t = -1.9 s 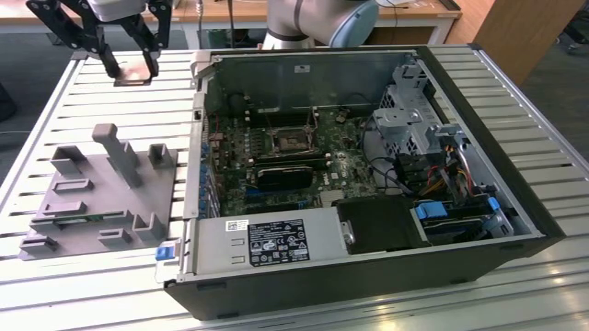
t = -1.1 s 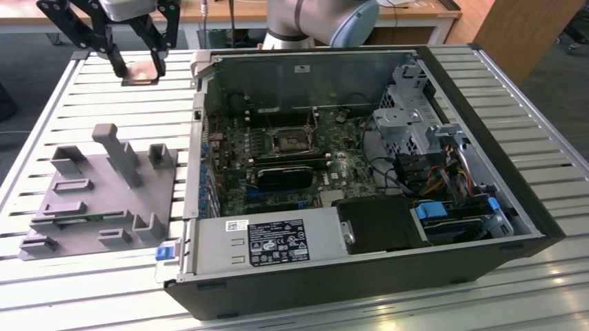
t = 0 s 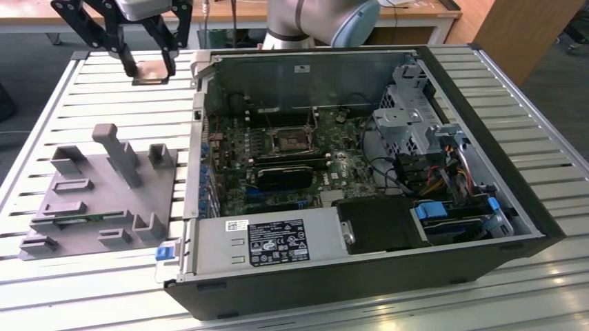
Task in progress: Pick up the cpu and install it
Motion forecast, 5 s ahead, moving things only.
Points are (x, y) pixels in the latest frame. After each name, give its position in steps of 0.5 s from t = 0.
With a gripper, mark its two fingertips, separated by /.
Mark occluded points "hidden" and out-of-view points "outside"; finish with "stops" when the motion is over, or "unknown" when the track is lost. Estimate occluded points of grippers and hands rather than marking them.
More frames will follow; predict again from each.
square metal CPU chip: (151, 73) (157, 72) (164, 71) (171, 71) (179, 70) (186, 70) (191, 69) (196, 69) (201, 68) (204, 67) (209, 67)
gripper: (172, 85)/(139, 86) (178, 84)/(144, 85) (184, 84)/(151, 85) (191, 82)/(158, 84) (199, 82)/(167, 83) (206, 81)/(173, 82) (211, 81)/(178, 82) (215, 80)/(183, 81) (219, 80)/(187, 81) (223, 79)/(191, 80) (227, 79)/(195, 80)

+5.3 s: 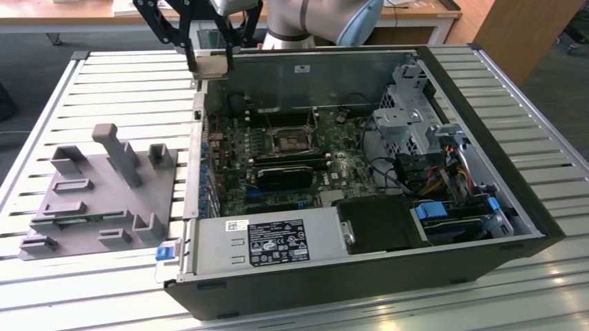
square metal CPU chip: (212, 67) (216, 67) (220, 66) (225, 66) (230, 66) (236, 65) (241, 65) (246, 64) (251, 63) (256, 63) (261, 62)
gripper: (230, 79)/(198, 80) (234, 78)/(202, 79) (238, 78)/(207, 79) (243, 78)/(212, 78) (248, 77)/(217, 78) (253, 77)/(222, 78) (258, 76)/(227, 77) (263, 76)/(232, 77) (268, 75)/(237, 76) (273, 74)/(242, 75) (276, 73)/(246, 74)

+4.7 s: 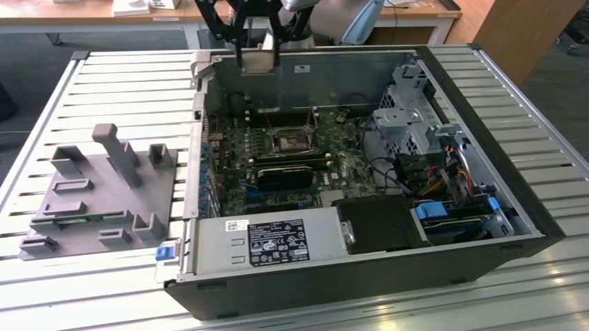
square metal CPU chip: (258, 63) (263, 62) (268, 62) (269, 61) (271, 60) (273, 60) (276, 60) (279, 60) stops
gripper: (274, 74)/(243, 74) (278, 73)/(248, 74) (283, 72)/(253, 73) (284, 70)/(255, 71) (286, 69)/(257, 69) (288, 69)/(258, 70) (290, 69)/(261, 70) (293, 69)/(264, 70) stops

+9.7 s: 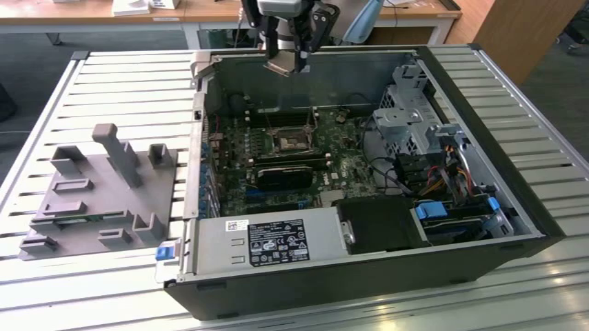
gripper: (299, 78)/(275, 67) (299, 79)/(276, 67) (299, 80)/(278, 67) (298, 80)/(278, 67) (298, 81)/(279, 66) (298, 82)/(281, 67) (298, 83)/(282, 67) (297, 85)/(283, 68) (297, 88)/(285, 71) (296, 90)/(287, 73) (295, 93)/(288, 75)

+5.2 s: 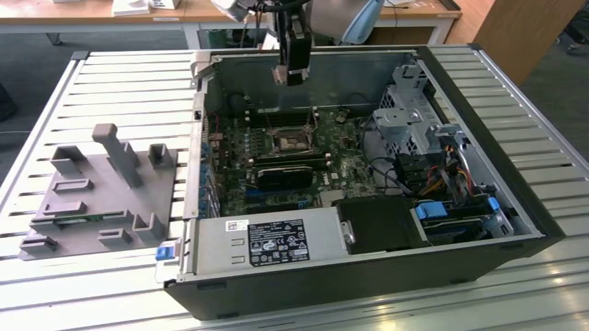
square metal CPU chip: (291, 74) (291, 75) (291, 76) (290, 82) (290, 86) (289, 90) (289, 94) (289, 97) (289, 101) (289, 104) (289, 106)
gripper: (294, 94)/(289, 76) (294, 96)/(289, 78) (292, 96)/(288, 78) (292, 102)/(288, 84) (292, 105)/(288, 88) (291, 108)/(288, 91) (291, 112)/(288, 95) (291, 114)/(288, 97) (292, 118)/(288, 101) (292, 122)/(288, 105) (291, 125)/(288, 108)

